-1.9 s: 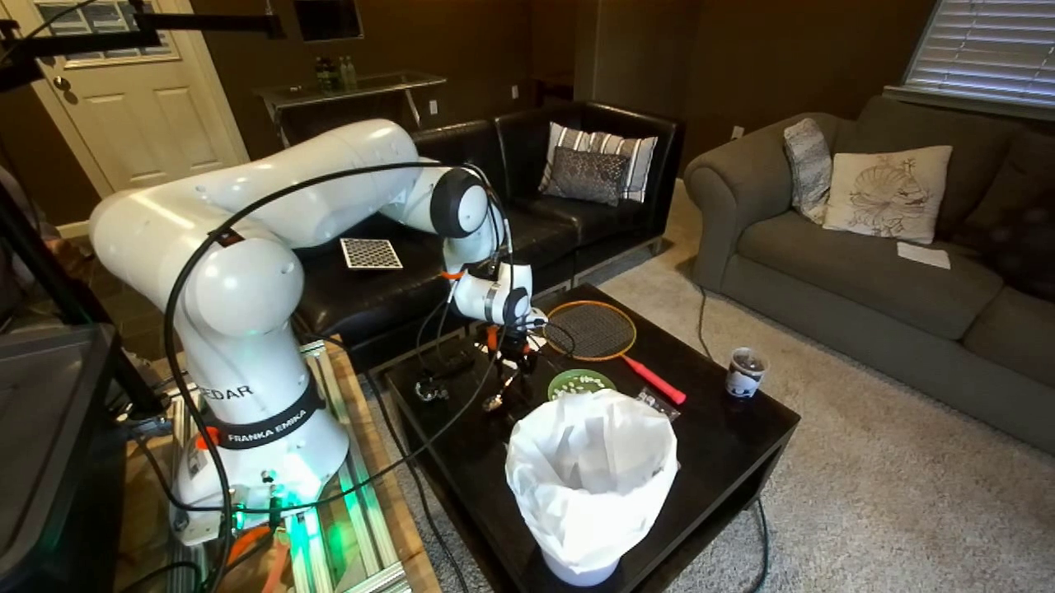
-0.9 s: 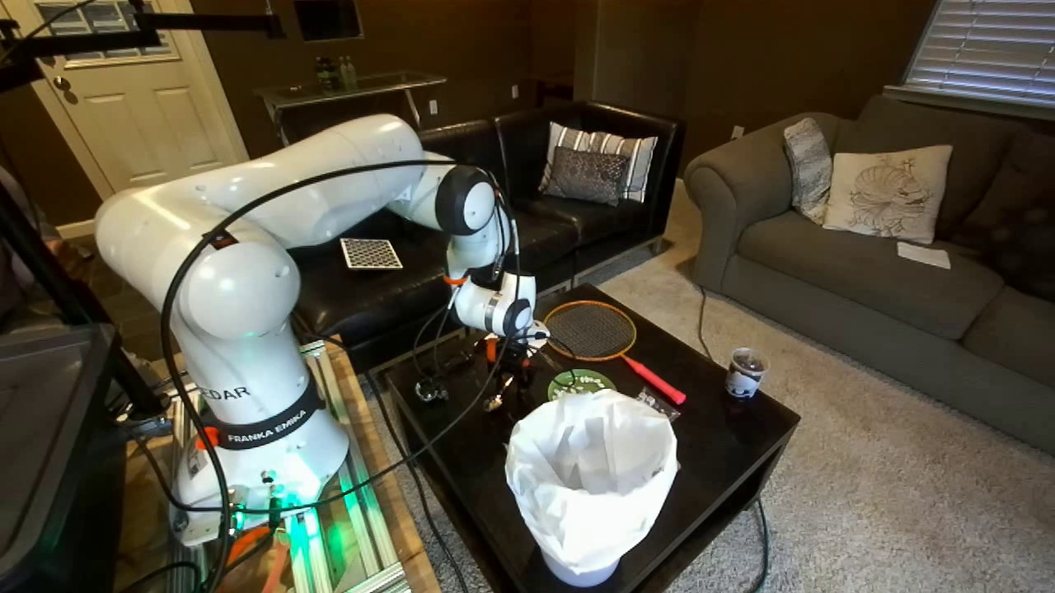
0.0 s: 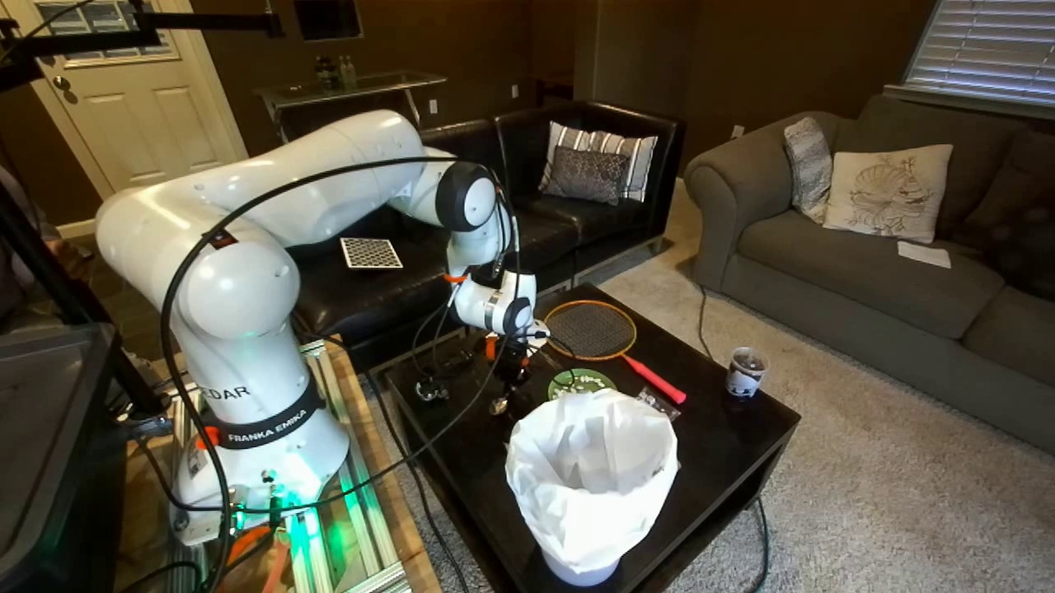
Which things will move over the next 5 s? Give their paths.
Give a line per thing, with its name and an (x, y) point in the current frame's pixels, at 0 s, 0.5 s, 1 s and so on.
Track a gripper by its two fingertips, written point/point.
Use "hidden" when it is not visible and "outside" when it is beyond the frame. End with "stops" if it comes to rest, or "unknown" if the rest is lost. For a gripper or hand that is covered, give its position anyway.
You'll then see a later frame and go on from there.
metal spoon: (509, 389) (529, 374) (548, 360) (560, 353) (568, 351) (576, 350) (587, 345) (595, 335) (595, 329) stops
gripper: (512, 395)/(510, 394) (522, 377)/(519, 376) (552, 360)/(549, 359) (581, 352)/(578, 352) (589, 341)/(587, 341) (585, 346)/(582, 345) (592, 344)/(590, 343) (600, 333)/(598, 332) (596, 330)/(594, 329) (599, 324)/(597, 323) (604, 322)/(602, 320)

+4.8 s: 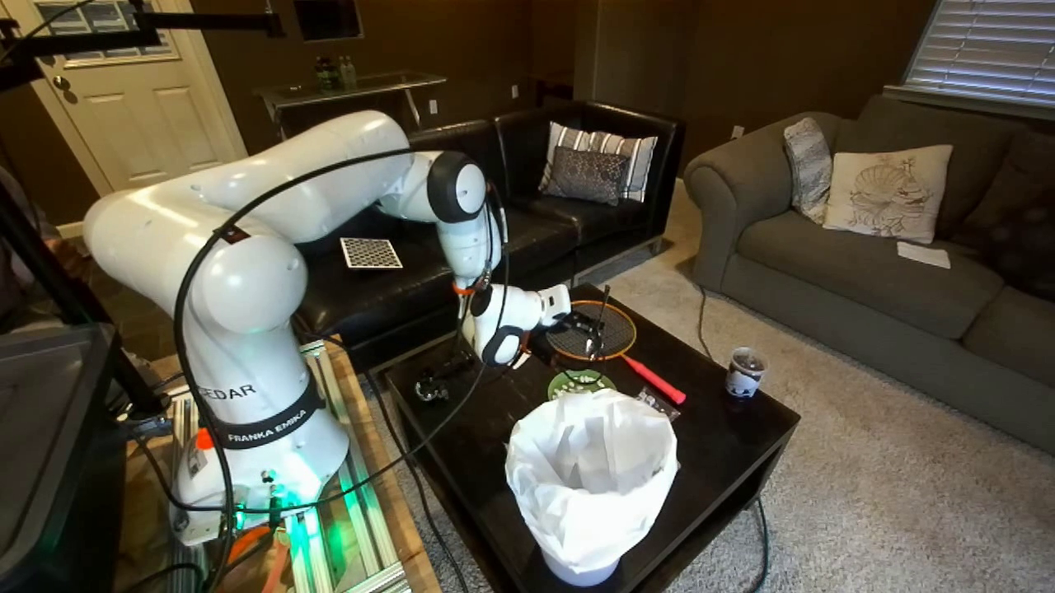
metal spoon: (597, 324) (599, 321) (600, 316) (590, 314) (576, 311) (559, 322) (539, 342) (530, 361) (525, 373) (521, 380) (519, 384)
gripper: (602, 324)/(600, 323) (605, 318)/(603, 316) (606, 312)/(603, 311) (600, 310)/(597, 309) (578, 311)/(576, 310) (561, 323)/(559, 322) (544, 345)/(542, 345) (532, 360)/(529, 359) (526, 377)/(523, 377) stops

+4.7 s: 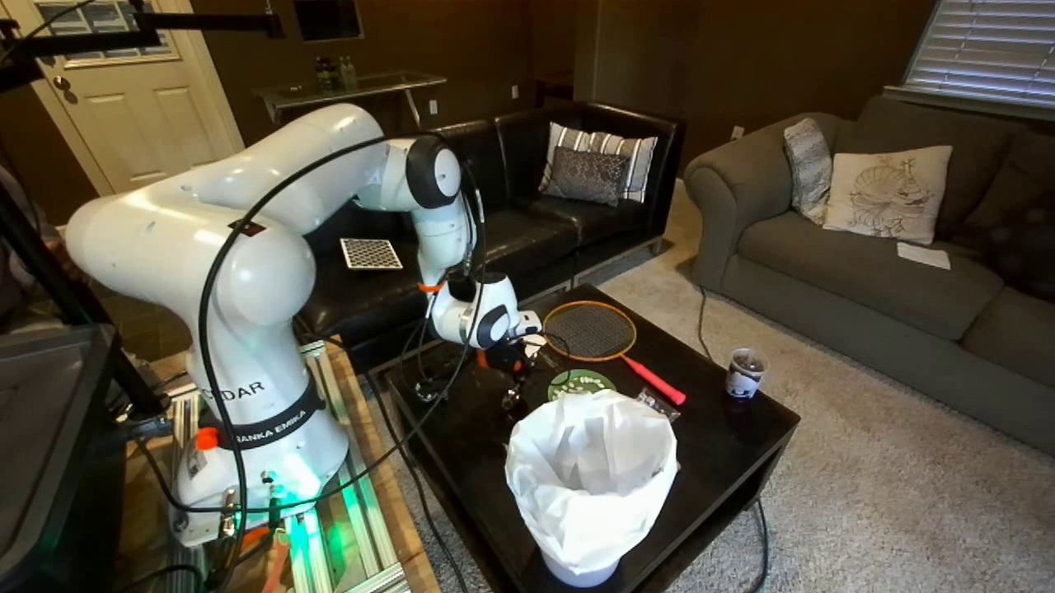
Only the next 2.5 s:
gripper: (524, 383)/(521, 382) (522, 384)/(520, 383) (521, 386)/(518, 385) (527, 387)/(512, 383) (538, 372)/(511, 366) (525, 359)/(497, 352)

